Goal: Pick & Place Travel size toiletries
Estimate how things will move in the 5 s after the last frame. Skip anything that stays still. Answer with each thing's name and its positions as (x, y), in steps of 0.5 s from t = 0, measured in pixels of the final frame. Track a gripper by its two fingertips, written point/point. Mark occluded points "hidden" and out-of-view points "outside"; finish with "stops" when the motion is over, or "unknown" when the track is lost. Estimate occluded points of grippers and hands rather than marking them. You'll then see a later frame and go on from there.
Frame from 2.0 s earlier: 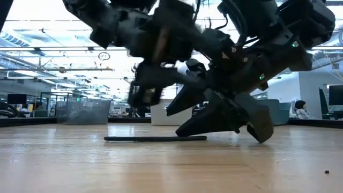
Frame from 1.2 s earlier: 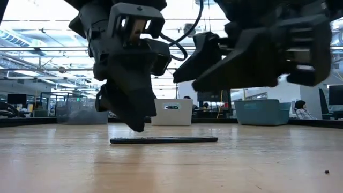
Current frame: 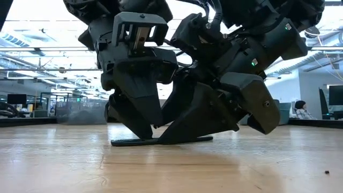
black comb: (162, 141) (158, 140) (160, 133) (110, 139) (47, 147) (43, 148) (39, 149) (49, 152) (49, 152) (75, 149) (101, 145)
robot's left gripper: (150, 145)/(158, 129) (151, 135)/(157, 116) (155, 128)/(162, 106) (164, 118)/(171, 93) (168, 115)/(173, 89) (103, 83)/(104, 65) (37, 123)/(28, 103) (70, 160)/(70, 154) (69, 84)/(66, 72) outside (114, 146)/(114, 146)
robot's right gripper: (177, 167)/(169, 146) (176, 166)/(168, 145) (176, 165)/(168, 145) (174, 161)/(168, 145) (168, 153)/(168, 152) (161, 133)/(160, 130) (128, 92)/(123, 83) (135, 129)/(128, 110) (144, 140)/(136, 117) (142, 135)/(134, 113) (156, 144)/(148, 120)

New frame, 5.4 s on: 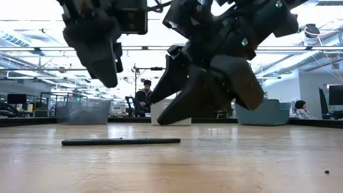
black comb: (121, 142) (121, 142) (121, 142) (120, 145) (117, 145) (116, 144) (117, 146) (117, 148) (122, 146) (126, 143) (141, 138)
robot's left gripper: (119, 87)/(119, 87) (112, 122)/(109, 111) (111, 148)/(105, 134) (118, 146)/(108, 125) (121, 141)/(115, 124) (122, 134)/(116, 118) (121, 130)/(115, 114) (97, 123)/(89, 104) (126, 130)/(132, 122) (82, 175)/(77, 177) (128, 157)/(129, 160)
robot's right gripper: (158, 128)/(151, 108) (147, 129)/(140, 111) (145, 148)/(139, 126) (146, 149)/(141, 128) (144, 146)/(140, 126) (143, 145)/(139, 124) (142, 144)/(137, 122) (149, 148)/(126, 118) (137, 150)/(118, 121) (133, 131)/(124, 105) (145, 134)/(138, 110)

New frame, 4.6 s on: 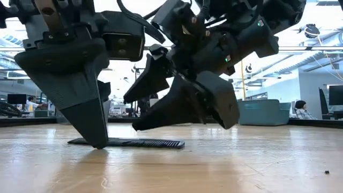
black comb: (126, 143) (145, 137) (159, 133) (158, 133) (157, 134) (152, 134) (144, 134) (139, 133) (140, 133) stops
robot's left gripper: (87, 174)/(82, 176) (134, 155)/(135, 158) (130, 104)/(128, 105) (147, 126)/(146, 121) (150, 134)/(145, 123) (157, 121)/(151, 106) (124, 137)/(123, 126) (124, 128)/(121, 121) (124, 130)/(122, 126) (135, 137)/(132, 128) (142, 133)/(139, 120)
robot's right gripper: (133, 131)/(125, 106) (149, 137)/(143, 112) (158, 141)/(160, 122) (170, 152)/(171, 133) (171, 158)/(172, 142) (172, 159)/(171, 143) (172, 159)/(171, 143) (168, 159)/(167, 144) (162, 154)/(162, 140) stops

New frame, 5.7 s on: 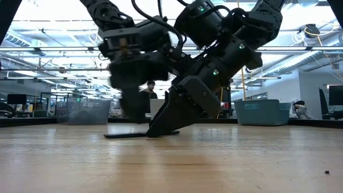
black comb: (142, 135) (142, 135) (153, 135) (154, 133) (154, 133) (154, 132) (154, 130) (152, 127) (154, 127) (161, 96) (169, 58)
robot's left gripper: (142, 123)/(139, 107) (128, 138)/(130, 131) (147, 133)/(148, 121) (149, 132)/(149, 118) (149, 131)/(149, 117) (147, 130)/(147, 115) (147, 126)/(147, 110) (149, 123)/(147, 106) (151, 114)/(148, 98) (157, 53)/(155, 40) (147, 33)/(144, 24)
robot's right gripper: (163, 157)/(163, 144) (161, 155)/(160, 143) (163, 157)/(162, 145) (164, 158)/(162, 145) (164, 158)/(162, 145) (164, 158)/(162, 145) (164, 158)/(162, 145) (164, 158)/(163, 153) (164, 156)/(164, 156) (169, 127)/(169, 127) (164, 70)/(164, 70)

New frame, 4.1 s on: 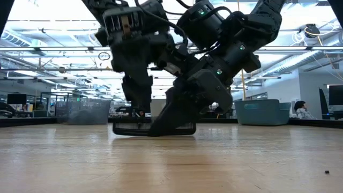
black comb: (154, 127) (163, 88) (170, 58) (171, 60) (170, 85) (171, 94) hidden hidden hidden hidden hidden
robot's left gripper: (150, 104)/(148, 88) (156, 41)/(153, 29) (148, 33)/(144, 25) (139, 40)/(138, 33) (133, 55)/(132, 50) (132, 57)/(132, 52) (131, 58)/(131, 53) (129, 59)/(129, 54) (102, 32)/(101, 25) (82, 32)/(79, 24) (80, 49)/(77, 42)
robot's right gripper: (163, 153)/(163, 153) (169, 117)/(169, 117) (167, 63)/(167, 64) (168, 64)/(168, 64) (164, 89)/(165, 89) (168, 101)/(169, 101) (166, 99)/(172, 102) (166, 96)/(174, 100) (183, 42)/(185, 53) (232, 16)/(230, 29) (252, 20)/(246, 33)

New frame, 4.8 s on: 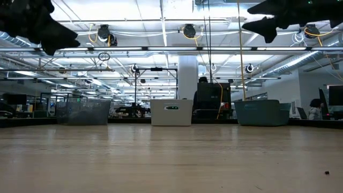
robot's left gripper: (82, 43)/(79, 36) (81, 55)/(77, 48) (81, 56)/(77, 49) (81, 56)/(77, 49) (79, 57)/(74, 50) (81, 63)/(77, 56) stops
robot's right gripper: (246, 18)/(242, 31) (260, 23)/(252, 36) (264, 38)/(256, 49) (264, 49)/(256, 59) (274, 50)/(262, 59) (282, 58)/(266, 66) (283, 65)/(266, 72) stops

